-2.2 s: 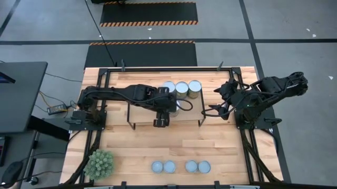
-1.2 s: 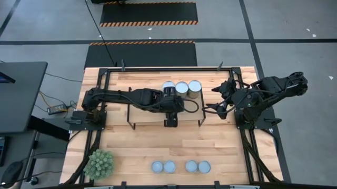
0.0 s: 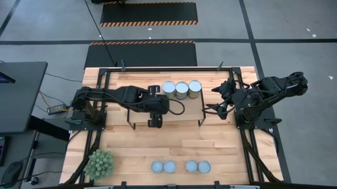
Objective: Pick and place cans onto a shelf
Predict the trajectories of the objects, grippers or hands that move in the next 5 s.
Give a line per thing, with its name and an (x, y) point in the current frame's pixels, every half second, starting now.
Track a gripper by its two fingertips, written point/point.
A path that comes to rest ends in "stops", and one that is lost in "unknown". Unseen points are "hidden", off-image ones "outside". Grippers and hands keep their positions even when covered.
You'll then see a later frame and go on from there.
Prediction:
robot's left gripper: (163, 102)/(163, 110) (159, 102)/(160, 108) (155, 95)/(156, 100) (155, 89)/(155, 95) (157, 92)/(158, 98) (163, 104)/(163, 110) (170, 124)/(170, 132) (161, 132)/(159, 137) (155, 137)/(153, 142) (153, 138)/(151, 143) (151, 141)/(149, 146)
robot's right gripper: (206, 105)/(212, 91) (206, 104)/(211, 90) (205, 104)/(211, 90) (205, 105)/(211, 91) (205, 105)/(211, 91) (206, 108)/(210, 93) (202, 133)/(203, 118) (197, 153)/(199, 140) (198, 164)/(201, 151) (203, 171)/(205, 156) (205, 177)/(206, 160)

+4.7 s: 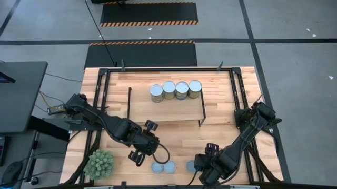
robot's left gripper: (154, 141)/(151, 146) (147, 136)/(146, 141) (141, 131)/(141, 136) (141, 131)/(140, 136) (140, 131)/(140, 136) (140, 132)/(139, 137) (140, 132)/(139, 137) (139, 131)/(139, 137) (140, 131)/(140, 136) (142, 128)/(141, 133) (140, 128)/(140, 133)
robot's right gripper: (204, 174)/(206, 157) (205, 178)/(205, 161) (205, 179)/(204, 162) (204, 176)/(203, 160) (206, 171)/(204, 155) (215, 169)/(218, 154) (237, 176)/(232, 160) (237, 174)/(230, 160) (233, 170)/(228, 159) (220, 164)/(219, 153) (195, 157)/(196, 147)

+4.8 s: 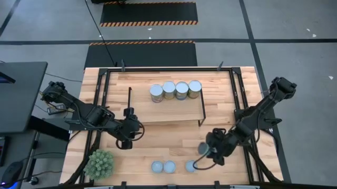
tin can with silver lid: (206, 150) (191, 132) (176, 115) (174, 111) (175, 109) (172, 109) (171, 110) (172, 111) (173, 111) stops
robot's left gripper: (142, 128)/(142, 133) (137, 126)/(137, 131) (134, 124)/(135, 129) (135, 124)/(135, 129) (142, 117)/(143, 122) (154, 118)/(155, 123) (163, 111)/(165, 116) (169, 109)/(171, 114) stops
robot's right gripper: (207, 157)/(208, 147) (185, 147)/(186, 137) (168, 121)/(174, 110) (170, 108)/(180, 100) (170, 111)/(179, 104) (166, 114)/(174, 106) (167, 116)/(173, 107) (166, 115)/(173, 106) (166, 115)/(173, 105) (166, 114)/(174, 103) (169, 115)/(176, 103)

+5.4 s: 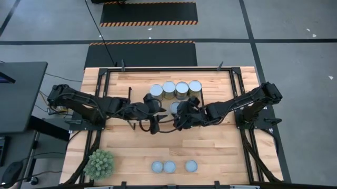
tin can with silver lid: (176, 109) (178, 108) (179, 108) (184, 108) (188, 108) (192, 108) stops
robot's left gripper: (166, 110)/(168, 115) (167, 113)/(169, 118) (169, 112)/(172, 118) (172, 110)/(175, 117) (178, 109)/(181, 117) (185, 108)/(188, 116) (183, 108)/(185, 116) (171, 119)/(171, 127) (162, 131)/(162, 138) (152, 133)/(151, 140) (145, 138)/(145, 145)
robot's right gripper: (172, 114)/(180, 103) (177, 115)/(186, 105) (188, 117)/(195, 107) (191, 120)/(198, 109) (192, 121)/(198, 109) (193, 125)/(198, 112) (193, 124)/(198, 112) (191, 125)/(196, 113) (184, 130)/(188, 117) (182, 141)/(186, 128) (188, 150)/(191, 137)

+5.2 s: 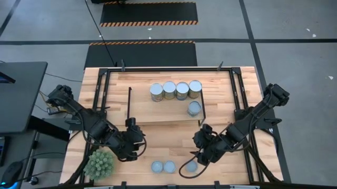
robot's left gripper: (145, 136)/(146, 144) (147, 144)/(147, 152) (147, 157)/(146, 164) (144, 162)/(142, 169) (143, 162)/(142, 169) (148, 161)/(147, 169) (153, 155)/(153, 166) (155, 157)/(155, 167) (155, 156)/(155, 165) (151, 149)/(151, 160) (156, 156)/(156, 167)
robot's right gripper: (190, 152)/(193, 139) (193, 156)/(195, 142) (193, 160)/(196, 147) (189, 164)/(191, 151) (188, 175)/(189, 160) (200, 181)/(198, 165) (208, 177)/(207, 162) (213, 177)/(210, 162) (214, 176)/(211, 161) (209, 172)/(206, 158) (197, 174)/(194, 159)

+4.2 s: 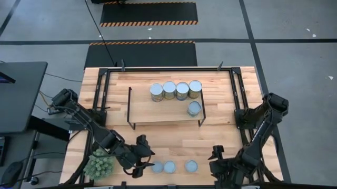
tin can with silver lid: (191, 166) (191, 166) (191, 166) (191, 166) (191, 166) (191, 166) (190, 164) (187, 161) (173, 136) (167, 122) (164, 113)
robot's left gripper: (155, 155)/(155, 165) (153, 152)/(153, 163) (157, 157)/(157, 168) (158, 157)/(158, 167) (158, 157)/(159, 167) (158, 157)/(159, 167) (159, 156)/(159, 167) (159, 156)/(159, 166) (156, 142)/(157, 152) (153, 132)/(154, 143) (150, 124)/(151, 133)
robot's right gripper: (211, 175)/(209, 160) (204, 177)/(201, 162) (196, 172)/(193, 157) (197, 175)/(193, 158) (193, 172)/(189, 156) (192, 173)/(188, 158) (190, 171)/(187, 157) (185, 167)/(183, 156) (169, 141)/(171, 129) (162, 124)/(167, 113) (159, 116)/(165, 106)

